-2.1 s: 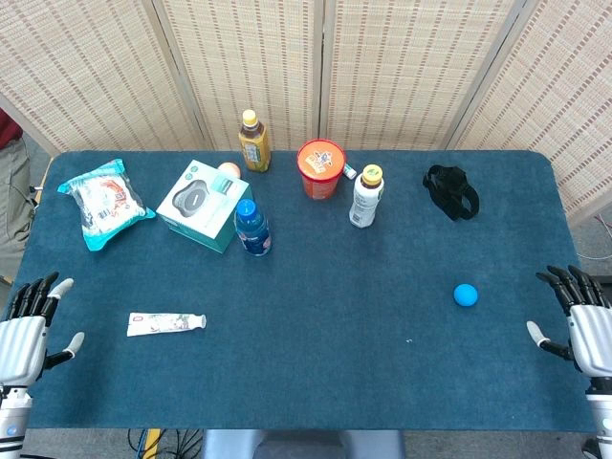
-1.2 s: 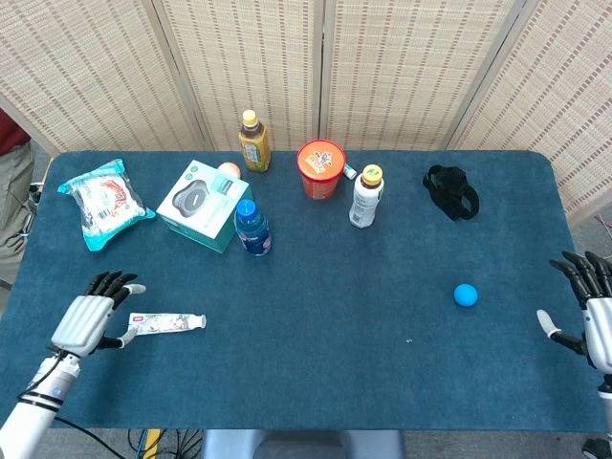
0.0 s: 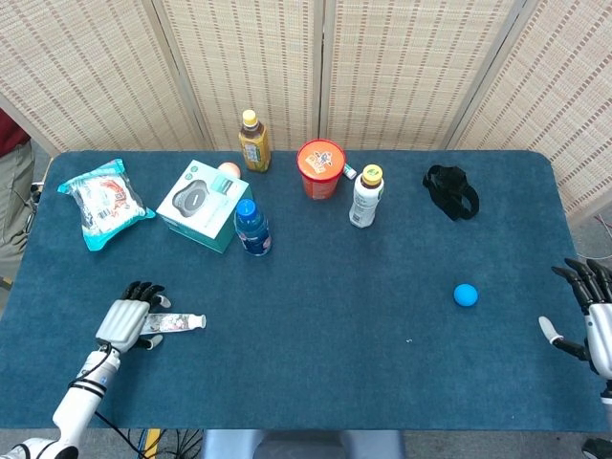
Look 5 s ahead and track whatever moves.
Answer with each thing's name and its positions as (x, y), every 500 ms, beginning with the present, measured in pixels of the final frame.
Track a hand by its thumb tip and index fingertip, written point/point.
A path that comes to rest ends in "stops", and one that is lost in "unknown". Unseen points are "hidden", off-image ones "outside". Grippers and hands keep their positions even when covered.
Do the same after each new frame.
white toothpaste tube: (165, 323) (166, 318) (167, 318) (167, 314) (167, 310) (174, 296) (196, 289) (220, 285) (234, 279) (239, 279) (239, 280)
left robot hand: (161, 338)/(169, 305) (159, 330)/(165, 301) (166, 330)/(173, 305) (169, 324)/(176, 304) (168, 320)/(174, 302) (173, 305)/(177, 288) (194, 297)/(199, 280) (217, 293)/(222, 275) (232, 287)/(236, 270) (237, 287)/(240, 270) (238, 289)/(243, 271)
right robot hand: (540, 318)/(553, 268) (543, 320)/(555, 269) (545, 321)/(559, 271) (547, 322)/(560, 273) (542, 321)/(555, 271) (512, 315)/(518, 262) (436, 305)/(422, 258) (372, 311)/(345, 273) (328, 312)/(298, 278) (305, 308)/(274, 278) (298, 306)/(268, 277)

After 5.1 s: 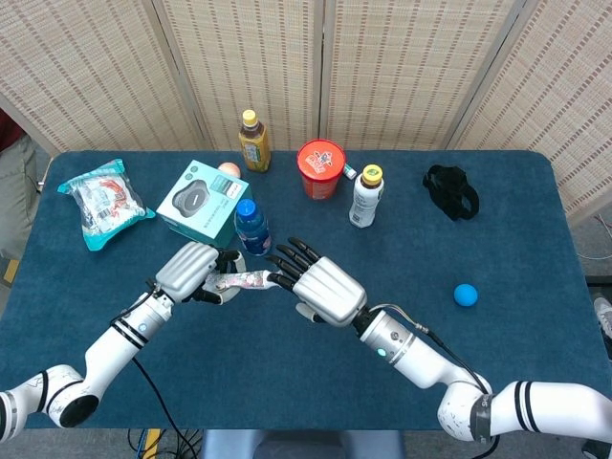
white toothpaste tube: (239, 280) (238, 279) (235, 279) (233, 278) (231, 277) (230, 276) (229, 277) (222, 282) (217, 291) (218, 298) (218, 310)
left robot hand: (238, 289)/(243, 271) (236, 287)/(241, 270) (235, 287)/(239, 269) (233, 285)/(237, 268) (231, 284)/(236, 267) (231, 283)/(236, 266) (230, 283)/(235, 267) (224, 289)/(228, 273) (218, 298)/(223, 282) (215, 303)/(223, 288) (207, 296)/(223, 273)
right robot hand: (297, 306)/(268, 277) (300, 304)/(273, 277) (303, 302)/(276, 275) (306, 303)/(279, 275) (308, 302)/(282, 275) (307, 302)/(282, 275) (306, 302)/(281, 276) (320, 293)/(296, 264) (351, 283)/(329, 251) (383, 278)/(363, 245) (396, 276)/(376, 242)

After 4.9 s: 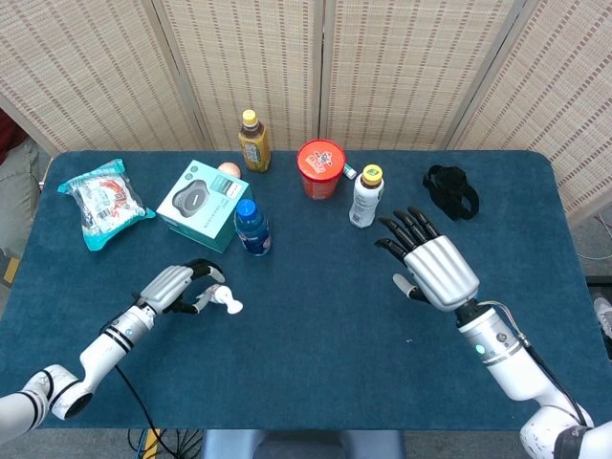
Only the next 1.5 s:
white toothpaste tube: (217, 296) (213, 341) (201, 346) (201, 346)
left robot hand: (208, 296)/(223, 280) (191, 289)/(207, 251) (142, 286)/(153, 244) (100, 296)/(106, 252)
right robot hand: (395, 276)/(376, 243) (415, 275)/(398, 240) (473, 284)/(464, 243) (519, 296)/(516, 250)

